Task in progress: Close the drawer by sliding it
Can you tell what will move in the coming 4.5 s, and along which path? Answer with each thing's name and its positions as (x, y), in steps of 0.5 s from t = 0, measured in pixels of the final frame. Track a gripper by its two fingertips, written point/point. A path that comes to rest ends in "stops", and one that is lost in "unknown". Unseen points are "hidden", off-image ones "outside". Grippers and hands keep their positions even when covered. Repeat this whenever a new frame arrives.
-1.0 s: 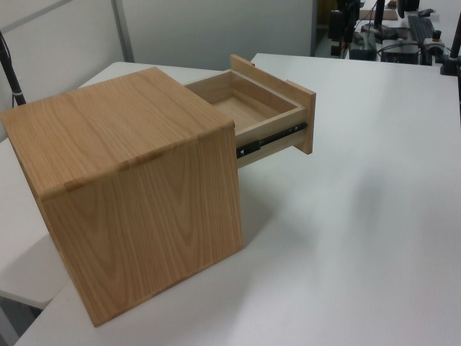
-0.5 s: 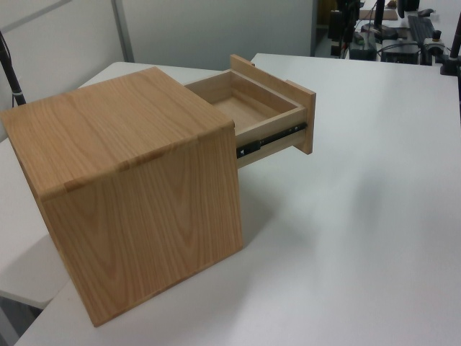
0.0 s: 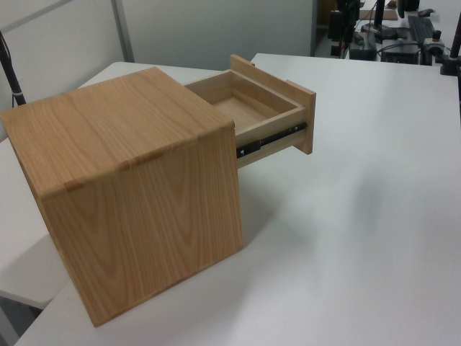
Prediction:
wooden drawer: (246, 112) (246, 112) (246, 112) (243, 114) (219, 123) (193, 133) hidden hidden hidden hidden
gripper: (347, 43)/(335, 56) (342, 53)/(339, 56) (322, 71)/(322, 72) (290, 93)/(289, 94) (262, 112)/(262, 112) (229, 123)/(228, 123) (210, 123)/(210, 123) (207, 121)/(207, 121) (213, 125)/(213, 125) (281, 86)/(281, 86)

